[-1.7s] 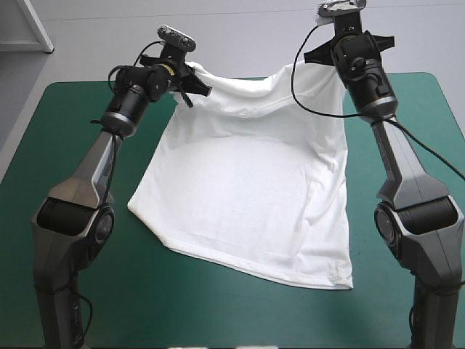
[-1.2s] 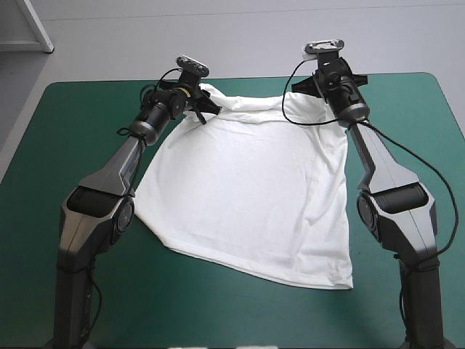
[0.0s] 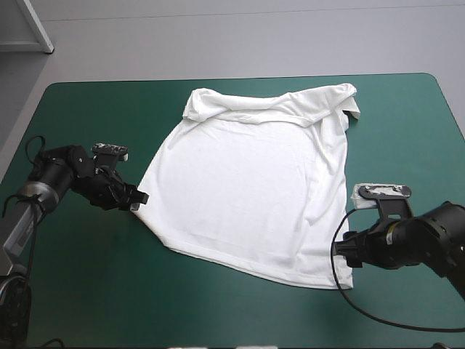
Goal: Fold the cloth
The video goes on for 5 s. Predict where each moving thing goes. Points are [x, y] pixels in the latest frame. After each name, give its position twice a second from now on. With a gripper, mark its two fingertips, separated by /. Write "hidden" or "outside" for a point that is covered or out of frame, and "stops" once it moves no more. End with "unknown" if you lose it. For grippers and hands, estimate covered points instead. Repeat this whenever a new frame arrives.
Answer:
white T-shirt: [253, 186] [253, 186] [253, 186] [244, 168] [236, 150] [228, 139] [220, 152] [216, 152] [223, 113] [229, 93] [229, 136]
left gripper: [129, 201]/[137, 210] [133, 203]/[138, 209] [137, 204]/[140, 207] [127, 172]/[130, 175] [117, 139]/[120, 142] [106, 103]/[109, 105] [87, 49]/[90, 52] [77, 11]/[81, 14] [95, 23]/[99, 26] [117, 59]/[120, 61] [135, 158]/[138, 160]
right gripper: [349, 265]/[371, 263] [341, 271]/[362, 269] [333, 276]/[353, 275] [336, 224]/[350, 224] [339, 172]/[348, 173] [342, 117]/[346, 118] [344, 51]/[349, 51] [343, 4]/[348, 4] [333, 22]/[337, 22] [320, 59]/[325, 59] [313, 158]/[318, 158]

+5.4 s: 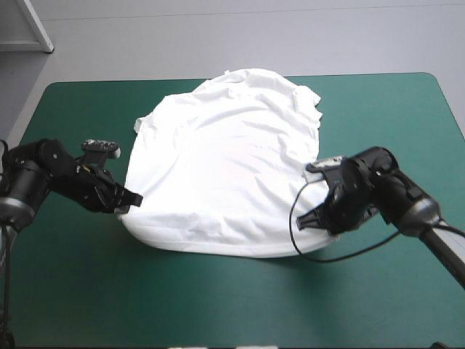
white T-shirt: [227, 170] [231, 184] [234, 197] [236, 208] [236, 208] [236, 208] [236, 208] [236, 208] [237, 201] [239, 166] [227, 98]
left gripper: [123, 209]/[126, 212] [120, 236]/[129, 238] [117, 262]/[131, 264] [113, 261]/[134, 262] [124, 184]/[140, 187] [135, 177]/[149, 182] [138, 175]/[148, 179] [141, 173]/[147, 176] [140, 160]/[143, 162] [122, 100]/[125, 102] [58, 34]/[62, 37]
right gripper: [329, 233]/[333, 232] [334, 257]/[346, 254] [339, 281]/[358, 277] [342, 293]/[368, 288] [338, 285]/[364, 280] [336, 278]/[361, 274] [329, 235]/[347, 233] [322, 193]/[332, 193] [322, 148]/[326, 149] [352, 94]/[356, 94] [383, 55]/[387, 55]

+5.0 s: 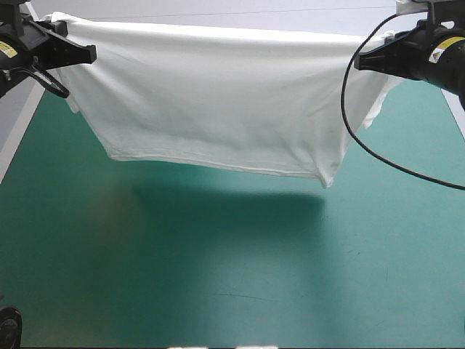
white T-shirt: [227, 97] [223, 104] [229, 62] [229, 108] [229, 152] [231, 172] [233, 191] [234, 204] stops
left gripper: [58, 34]/[62, 37] [102, 28]/[105, 31] [102, 13]/[106, 16] [118, 93]/[121, 95] [128, 175]/[131, 177] [123, 197]/[134, 200] [119, 219]/[137, 223] [110, 224]/[133, 228] [102, 220]/[124, 224] [112, 250]/[131, 255] [122, 259]/[129, 263]
right gripper: [383, 55]/[387, 55] [338, 35]/[342, 35] [346, 14]/[351, 14] [332, 94]/[337, 94] [326, 176]/[330, 176] [329, 191]/[341, 189] [332, 206]/[351, 203] [336, 214]/[359, 210] [339, 224]/[361, 220] [335, 254]/[357, 252] [329, 268]/[344, 266]

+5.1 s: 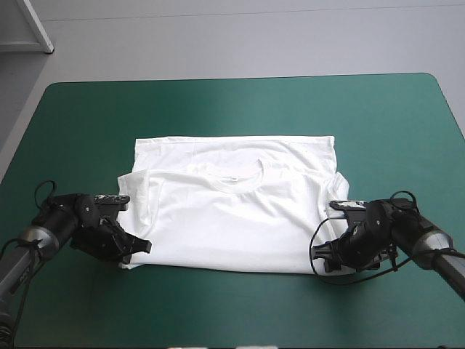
white T-shirt: [234, 204] [234, 201] [233, 172] [233, 161] [233, 157] [233, 156] [233, 156] [233, 156] [233, 156] [233, 156] [221, 146]
left gripper: [124, 260]/[128, 262] [124, 245]/[127, 248] [128, 179]/[131, 182] [135, 153]/[138, 156] [142, 140]/[145, 142] [132, 121]/[148, 124] [171, 130]/[186, 134] [214, 157]/[218, 160] [222, 163]/[225, 165] stops
right gripper: [328, 270]/[340, 268] [335, 260]/[338, 260] [336, 184]/[339, 184] [325, 155]/[329, 155] [311, 143]/[316, 143] [306, 125]/[323, 126] [342, 139]/[364, 139] [341, 149]/[358, 156] [325, 154]/[338, 164] [322, 153]/[327, 159] [291, 114]/[294, 118]

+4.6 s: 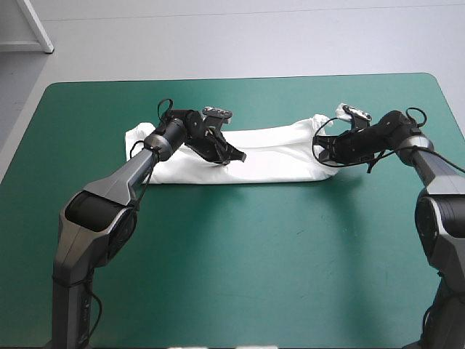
white T-shirt: [233, 156] [218, 144] [211, 140] [189, 142] [170, 159] [167, 164] [167, 164] [167, 164] [234, 139] [300, 114] [345, 109]
left gripper: [223, 163]/[226, 165] [222, 162]/[225, 164] [204, 147]/[207, 149] [117, 205]/[120, 208] [101, 229]/[105, 232] [105, 229]/[109, 232] [110, 226]/[113, 229] stops
right gripper: [323, 153]/[325, 157] [284, 107]/[287, 110] [264, 101]/[267, 105] [201, 112]/[203, 116] [140, 138]/[149, 147] [168, 145]/[183, 151] [215, 148]/[233, 150] [206, 168]/[212, 168] [272, 136]/[278, 137] [339, 105]/[343, 106] [374, 98]/[386, 100]

